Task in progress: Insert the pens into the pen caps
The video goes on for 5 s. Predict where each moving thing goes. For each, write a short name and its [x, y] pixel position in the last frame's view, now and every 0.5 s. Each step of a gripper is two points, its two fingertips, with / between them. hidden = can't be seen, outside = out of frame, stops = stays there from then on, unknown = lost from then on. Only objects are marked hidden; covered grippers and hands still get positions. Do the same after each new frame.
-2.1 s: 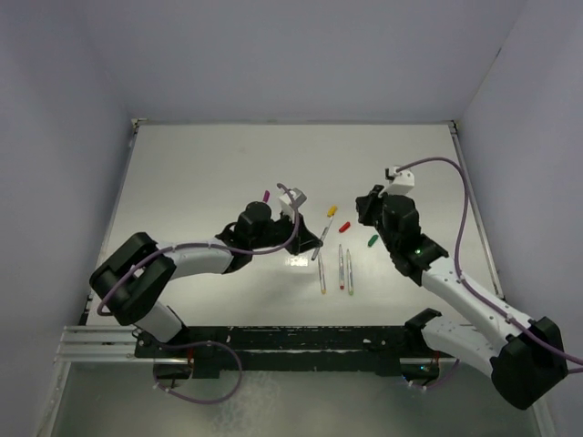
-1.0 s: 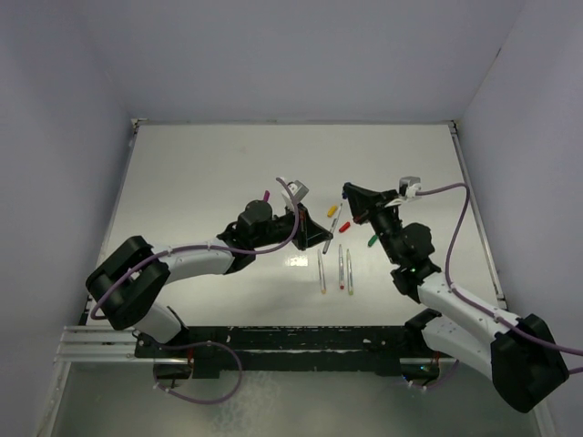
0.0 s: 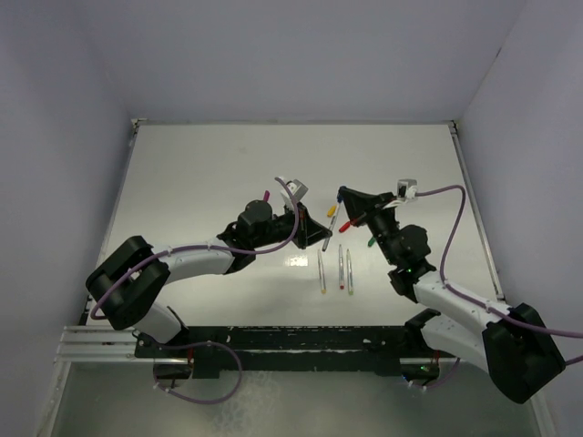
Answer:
white pen with blue tip: [332, 227] [329, 226] [326, 223] [320, 221] [312, 218] [302, 208] [294, 194] hidden [273, 214] stops
blue pen cap: [340, 197] [336, 199] [331, 199] [326, 198] [317, 195] [307, 185] [299, 170] hidden hidden hidden hidden
robot's left gripper: [331, 233]/[331, 233] [330, 229]/[330, 229] [328, 224]/[328, 224] [321, 221]/[321, 221] [311, 219]/[311, 219] [303, 206]/[303, 206] [290, 199]/[290, 199] [276, 211]/[276, 211] [274, 215]/[274, 215] [270, 215]/[275, 216] [279, 200]/[286, 201]
robot's right gripper: [342, 188]/[342, 188] [338, 193]/[338, 193] [331, 195]/[331, 195] [326, 196]/[326, 196] [314, 196]/[314, 196] [306, 189]/[314, 188] [347, 170]/[369, 171] [360, 198]/[381, 202] [356, 203]/[377, 208] stops

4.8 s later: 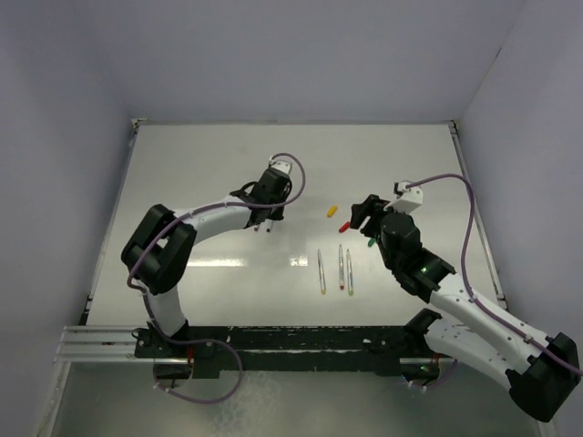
white pen with yellow tip: [322, 271] [322, 271] [322, 271] [322, 271] [314, 269] [307, 266] [301, 265] [295, 264] [291, 260] [288, 249] [285, 239]
robot's left gripper: [273, 209]/[279, 211] [304, 223]/[311, 227] [312, 251]/[322, 257] [316, 263]/[326, 270] [315, 266]/[322, 272] [305, 266]/[305, 266] [296, 265]/[302, 269] [298, 268]/[298, 268] [292, 258]/[292, 258] [285, 245]/[285, 245] [286, 240]/[286, 240]
robot's right gripper: [354, 205]/[375, 209] [356, 204]/[377, 208] [360, 205]/[380, 210] [361, 206]/[381, 211] [361, 206]/[381, 211] [363, 206]/[383, 211] [362, 207]/[382, 212] [361, 207]/[381, 212] [360, 196]/[378, 201] [345, 201]/[356, 204] [329, 196]/[341, 198]

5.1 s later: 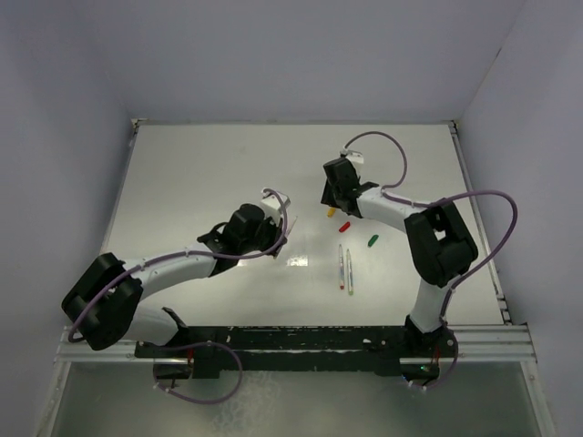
white pen with yellow tip: [285, 238] [285, 237] [287, 237] [287, 237] [287, 237] [295, 237] [311, 220] [321, 213] stops
yellow pen cap: [332, 210] [332, 210] [332, 210] [331, 211] [331, 212] hidden [338, 193] [341, 179] [336, 178] stops
robot's left gripper: [285, 239]/[285, 239] [286, 239]/[286, 239] [287, 239]/[287, 239] [288, 239]/[288, 239] [288, 239]/[288, 239] [295, 239]/[295, 239] [311, 223]/[311, 223] [321, 216]/[321, 216] stops
robot's right gripper: [328, 197]/[340, 200] [328, 201]/[340, 204] [329, 205]/[338, 208] [329, 207]/[335, 209] [332, 208]/[332, 208] [339, 203]/[339, 203] [339, 188]/[339, 188] [342, 175]/[342, 175] [338, 174]/[338, 174] stops

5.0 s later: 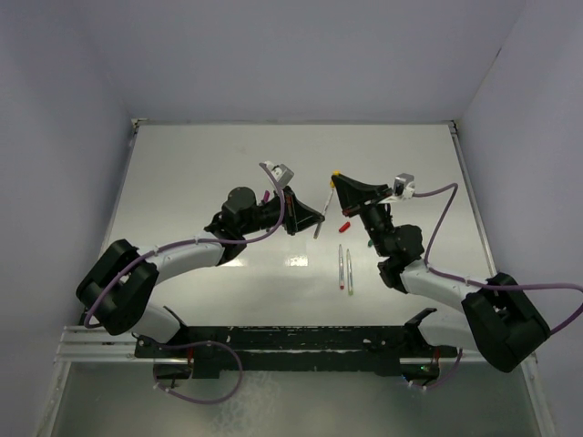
white pen with yellow tip: [323, 213] [323, 213] [323, 211] [322, 209] [319, 209] [317, 209] [315, 198] [301, 193] [289, 209] [286, 215] [289, 217]
yellow pen cap: [334, 179] [333, 180] [333, 181] [327, 184] [323, 185] [320, 186] [318, 176] [306, 172] [296, 191] [293, 198] hidden
robot's left gripper: [324, 217]/[324, 217] [324, 217]/[324, 217] [324, 215]/[324, 215] [323, 210]/[323, 210] [320, 210]/[320, 210] [317, 209]/[317, 209] [315, 195]/[315, 195] [303, 197]/[303, 197] [286, 218]/[286, 218] [283, 217]/[287, 218] [291, 210]/[298, 212]
robot's right gripper: [336, 174]/[336, 174] [336, 176]/[336, 176] [335, 176]/[335, 176] [327, 182]/[327, 182] [321, 184]/[321, 184] [319, 185]/[319, 185] [314, 191]/[321, 189] [342, 185]/[354, 185] [350, 195]/[362, 197] [349, 199]/[362, 200] [354, 206]/[367, 208]

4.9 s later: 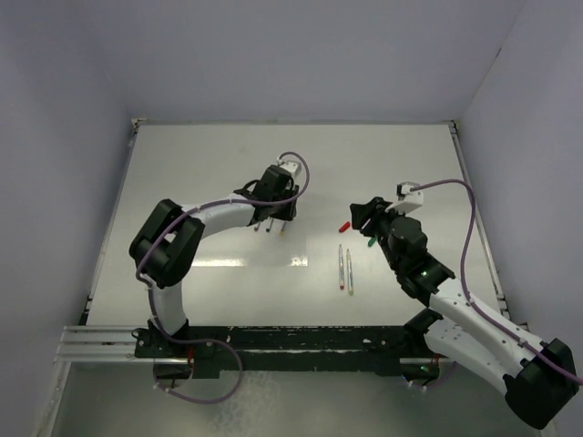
white pen with red tip: [341, 267] [341, 267] [341, 267] [341, 267] [339, 266] [335, 265] [321, 262] [316, 260] stops
robot's left gripper: [290, 213]/[296, 214] [318, 223]/[326, 227] [328, 255]/[337, 262] [334, 257]/[344, 265] [335, 258]/[345, 266] [333, 258]/[340, 265] [317, 258]/[321, 262] [312, 260]/[316, 265] [312, 261]/[316, 265] [313, 260]/[316, 263] [315, 258]/[315, 258]
robot's right gripper: [353, 204]/[366, 206] [365, 214]/[378, 218] [380, 215]/[393, 221] stops

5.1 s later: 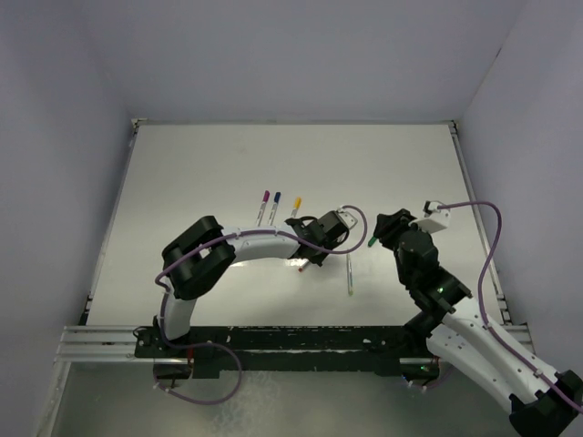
white pen with red tip: [316, 256] [307, 258] [292, 264] [291, 253] [289, 253] [289, 252] [290, 251] [290, 252] [292, 250] [297, 246] [308, 237]
robot's left gripper: [315, 258]/[315, 258] [309, 259]/[309, 259] [294, 262]/[294, 262] [294, 248]/[294, 248] [291, 249]/[291, 249] [292, 248]/[292, 248] [292, 249]/[292, 249] [292, 249]/[292, 249] [292, 250]/[292, 250] [294, 249]/[294, 249] [319, 231]/[319, 231]
robot's right gripper: [380, 215]/[392, 220] [376, 212]/[392, 220] [365, 199]/[379, 205] [347, 221]/[359, 225] [339, 219]/[349, 223] [342, 222]/[348, 224] [341, 223]/[347, 225] [342, 225]/[348, 226] [346, 227]/[348, 227] [345, 229]/[348, 229] [350, 192]/[353, 193]

